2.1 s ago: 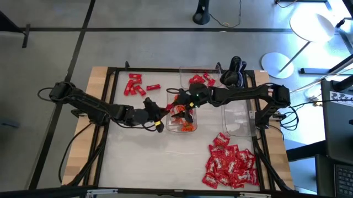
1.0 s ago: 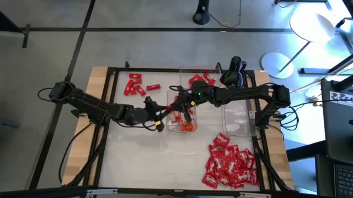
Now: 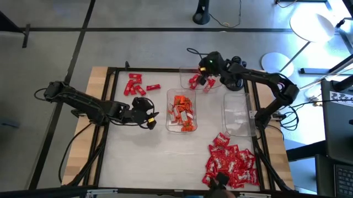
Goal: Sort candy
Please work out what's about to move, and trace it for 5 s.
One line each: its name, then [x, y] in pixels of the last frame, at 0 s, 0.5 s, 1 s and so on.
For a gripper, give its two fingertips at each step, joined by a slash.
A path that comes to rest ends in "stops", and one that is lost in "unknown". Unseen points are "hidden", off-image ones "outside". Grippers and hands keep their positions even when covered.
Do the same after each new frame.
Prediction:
red candy bar: [200, 71] [197, 79] [197, 79] [197, 80] [196, 80] [196, 80] [196, 80] hidden [196, 80] stops
red candy bar: [153, 87] [153, 87] [154, 87] [154, 87] [154, 87] [157, 89] [159, 90] [165, 100] [169, 105] [170, 104] [172, 102]
robot's left gripper: [155, 107]/[159, 112] [155, 107]/[159, 112] [153, 92]/[158, 96] [148, 81]/[152, 85] [153, 86]/[156, 89] [153, 87]/[155, 88] [157, 90]/[158, 91] [164, 98]/[164, 98] [169, 103]/[169, 103] [169, 103]/[169, 103] [168, 98]/[169, 103]
robot's right gripper: [199, 70]/[199, 69] [197, 75]/[200, 71] [192, 85]/[196, 78] [189, 93]/[191, 85] [189, 94]/[192, 86] [189, 94]/[192, 86] [188, 95]/[190, 87] [177, 106]/[177, 96] [169, 109]/[168, 99] [168, 109]/[167, 101] [169, 103]/[169, 100]

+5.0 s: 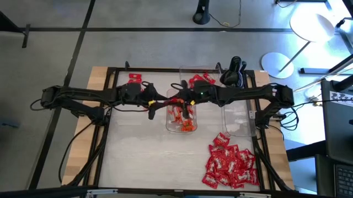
red candy bar: [172, 102] [194, 72] [196, 75] [195, 77] [192, 78] [192, 78] [192, 78] [192, 78] hidden hidden hidden
robot's left gripper: [168, 98]/[169, 103] [152, 92]/[155, 97] [151, 92]/[154, 97] [140, 86]/[145, 89] [137, 85]/[142, 87] [141, 92]/[146, 95] [143, 92]/[146, 95] [145, 94]/[145, 94] [153, 95]/[153, 95] [154, 96]/[154, 97] [161, 103]/[161, 103]
robot's right gripper: [169, 103]/[169, 100] [191, 73]/[193, 69] [194, 72]/[198, 67] [193, 79]/[199, 72] [192, 81]/[198, 74] [192, 82]/[198, 74] [192, 82]/[198, 74] [192, 82]/[198, 74] [187, 87]/[191, 79] [175, 101]/[175, 91] [167, 114]/[166, 102]

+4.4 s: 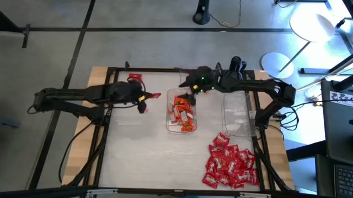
red candy bar: [154, 96] [160, 100] [165, 104] [167, 104] [179, 86] [193, 69] [191, 74] [185, 79] stops
robot's left gripper: [152, 95]/[152, 95] [160, 102]/[160, 102] [162, 103]/[162, 103] [162, 101]/[162, 101] [153, 90]/[155, 97] [140, 85]/[146, 89] [138, 86]/[144, 89] [133, 88]/[140, 89] [125, 87]/[132, 88] [125, 89]/[132, 91] [129, 91]/[131, 91]
robot's right gripper: [177, 97]/[178, 88] [168, 113]/[167, 101] [166, 110]/[166, 104] [166, 106]/[166, 105] [177, 89]/[177, 88] [195, 70]/[196, 69] [196, 76]/[200, 71] [190, 90]/[193, 82] [188, 91]/[191, 83] [189, 95]/[192, 87] [189, 95]/[192, 87]

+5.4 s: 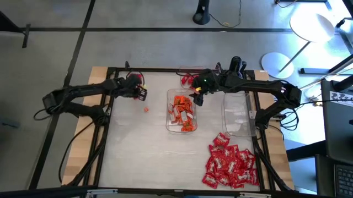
red candy bar: [135, 93] [147, 99] [159, 105] [165, 107] [168, 104] [178, 89] [188, 83] [196, 83] [194, 84] stops
robot's left gripper: [137, 92]/[138, 92] [152, 93]/[153, 93] [165, 102]/[165, 103] [168, 107]/[168, 109] [168, 107]/[168, 108] [167, 103]/[167, 108] [157, 99]/[161, 105] [157, 99]/[161, 105] [157, 99]/[161, 105] [145, 87]/[151, 90] [133, 85]/[140, 86]
robot's right gripper: [189, 95]/[192, 87] [182, 97]/[184, 89] [170, 107]/[168, 97] [165, 110]/[163, 100] [163, 108]/[162, 105] [168, 95]/[168, 94] [195, 71]/[195, 70] [196, 74]/[197, 73] [198, 77]/[203, 72] [197, 74]/[202, 67] [187, 82]/[190, 75]

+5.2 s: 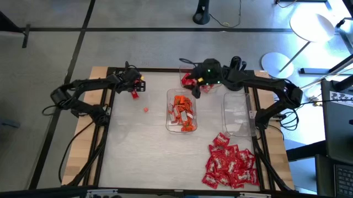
red candy bar: [134, 93] [134, 93] [134, 93] [136, 94] [142, 95] [157, 93] [154, 89] [154, 90] [155, 90] [163, 84] [183, 69]
robot's left gripper: [131, 87]/[138, 87] [128, 91]/[136, 91] [131, 94]/[138, 94] [133, 94]/[137, 95] [142, 92]/[146, 93] [157, 88]/[159, 91] [154, 84]/[156, 87] [155, 86]/[157, 88] [155, 87]/[158, 90] [150, 81]/[153, 85] [141, 87]/[146, 90]
robot's right gripper: [183, 86]/[185, 79] [183, 94]/[184, 86] [183, 95]/[184, 87] [183, 95]/[184, 87] [183, 95]/[184, 87] [169, 99]/[170, 91] [161, 100]/[163, 92] [152, 101]/[154, 94] [152, 95]/[153, 92] [156, 89]/[157, 88] [184, 67]/[184, 66]

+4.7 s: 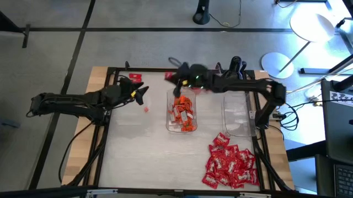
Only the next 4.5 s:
red candy bar: [169, 76] [192, 64] [198, 72] hidden hidden hidden hidden hidden hidden hidden
red candy bar: [135, 81] [135, 81] [135, 81] [135, 81] [135, 81] [135, 81] [135, 81] [135, 82] [138, 88] [137, 90]
robot's left gripper: [144, 83]/[149, 86] [142, 88]/[147, 90] [142, 89]/[148, 92] [143, 89]/[148, 92] [136, 81]/[145, 82] [133, 78]/[142, 81] [134, 77]/[142, 82] [138, 78]/[145, 83] [140, 88]/[148, 92] [138, 84]/[147, 88]
robot's right gripper: [166, 77]/[166, 76] [191, 66]/[192, 65] [198, 75]/[199, 74] [195, 80]/[199, 74] [189, 84]/[192, 77] [190, 85]/[193, 78] stops

